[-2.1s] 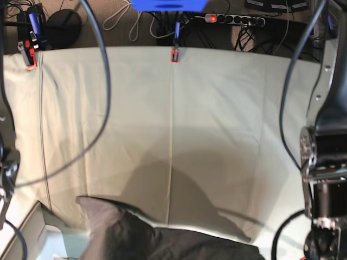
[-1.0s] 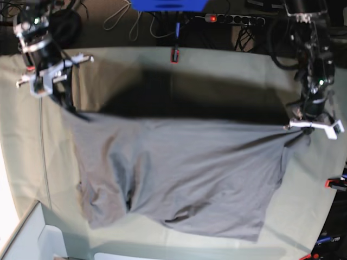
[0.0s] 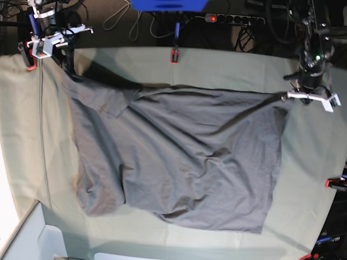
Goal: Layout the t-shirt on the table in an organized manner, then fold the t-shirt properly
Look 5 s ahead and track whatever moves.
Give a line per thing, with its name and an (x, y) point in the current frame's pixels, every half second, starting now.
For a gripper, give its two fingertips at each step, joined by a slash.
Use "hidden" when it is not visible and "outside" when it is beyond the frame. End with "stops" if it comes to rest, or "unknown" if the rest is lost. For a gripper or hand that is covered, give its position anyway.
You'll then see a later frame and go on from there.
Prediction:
gray t-shirt: (179, 153) (179, 153) (181, 149) (184, 143) (187, 136) (190, 130) (192, 131) (190, 129) stops
robot's left gripper: (306, 103)/(305, 103) (303, 94)/(292, 104) (298, 95)/(290, 102) (311, 94)/(310, 95) (320, 88)/(319, 89) (336, 84)/(336, 85) (336, 85)/(336, 86) (336, 88)/(335, 89) stops
robot's right gripper: (70, 71)/(69, 71) (71, 70)/(70, 70) (71, 70)/(70, 70) (73, 62)/(72, 62) (82, 44)/(81, 45) (86, 45)/(85, 46) (89, 49)/(88, 49) (89, 70)/(88, 70) (125, 32)/(116, 35) (108, 25)/(92, 31) (102, 41)/(86, 47)

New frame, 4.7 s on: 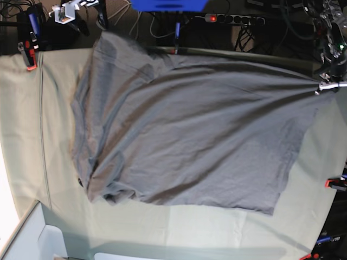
robot's right gripper: (104, 27)/(88, 33) (85, 49)/(69, 53) (112, 48)/(96, 52) (112, 50)/(96, 55) (112, 53)/(96, 57) (109, 48)/(101, 50) (106, 48)/(101, 49) (103, 53)/(102, 53) (113, 51)/(96, 56) (107, 54)/(104, 55) (95, 57)/(93, 57)

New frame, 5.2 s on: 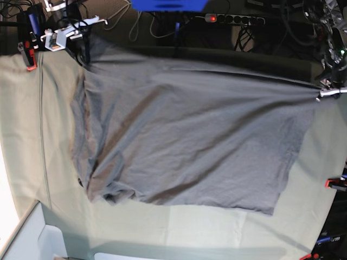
gray t-shirt: (190, 131) (190, 134) (191, 135) (191, 134) (191, 133) (191, 134) (192, 139) (193, 145) (195, 148) (194, 146) (193, 145)
robot's left gripper: (337, 94)/(336, 95) (338, 95)/(337, 96) (345, 107)/(344, 108) (346, 108)/(345, 109) (346, 108)/(345, 109) (346, 108)/(345, 109) (345, 107)/(345, 108) outside outside/(346, 112) (346, 111)/(346, 112) (346, 114)/(346, 115)
robot's right gripper: (85, 63)/(84, 64) (102, 66)/(100, 67) (91, 72)/(89, 72) (117, 62)/(109, 64) (117, 56)/(106, 59) (111, 61)/(110, 61) (79, 81)/(78, 81) (90, 117)/(89, 117) (129, 156)/(128, 157) (141, 141)/(128, 150) (98, 110)/(82, 116)

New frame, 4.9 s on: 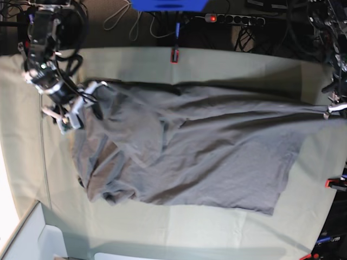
gray t-shirt: (193, 145) (193, 145) (191, 143) (185, 140) (183, 137) stops
robot's left gripper: (346, 115)/(346, 116) (344, 111)/(344, 112) (341, 106)/(341, 107) (335, 99)/(334, 100) (315, 86)/(314, 87) (315, 74)/(314, 75) (314, 67)/(308, 75) (313, 62)/(304, 74) (312, 63)/(303, 75) (307, 65)/(304, 70) (313, 79)/(312, 80)
robot's right gripper: (101, 119)/(85, 126) (100, 97)/(85, 103) (83, 88)/(82, 89) (50, 87)/(49, 87) (54, 79)/(53, 79) stops

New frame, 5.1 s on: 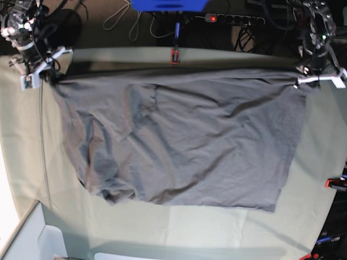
gray t-shirt: (183, 136) (179, 147) (177, 149) (176, 149) (176, 149) (176, 149) (178, 148) (178, 139) (178, 127) (177, 124) (177, 122)
robot's left gripper: (313, 85)/(313, 85) (317, 126)/(317, 127) (300, 150)/(299, 150) (296, 143)/(287, 157) (301, 125)/(291, 138) (294, 119)/(288, 127) (304, 118)/(304, 118) (309, 98)/(309, 99) (308, 83)/(308, 83) (308, 78)/(308, 78) (318, 62)/(316, 67)
robot's right gripper: (52, 82)/(51, 82) (44, 95)/(43, 95) (43, 104)/(43, 104) (44, 104)/(43, 104) (44, 103)/(43, 104) (44, 103)/(43, 103) (44, 103)/(43, 104) (47, 86)/(46, 86) (50, 68)/(49, 68) (51, 63)/(51, 63) (51, 59)/(37, 61)

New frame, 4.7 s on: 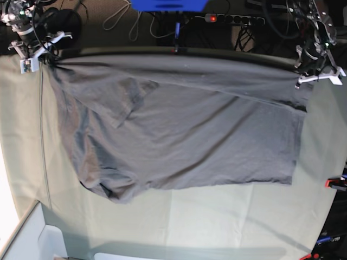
robot's left gripper: (308, 76)/(307, 76) (322, 63)/(320, 67) (327, 66)/(323, 74) (323, 63)/(317, 77) (324, 65)/(317, 79) (324, 71)/(318, 85) (325, 71)/(319, 85) (325, 71)/(319, 85) (325, 71)/(319, 85) (325, 71)/(319, 86) (323, 75)/(315, 94)
robot's right gripper: (51, 63)/(50, 63) (38, 58)/(25, 58) (57, 92)/(43, 94) (103, 119)/(89, 124) (109, 104)/(97, 109) (103, 107)/(102, 107) (98, 123)/(97, 123) (87, 127)/(86, 127) (83, 128)/(82, 129) (79, 138)/(77, 138) (83, 137)/(73, 139)

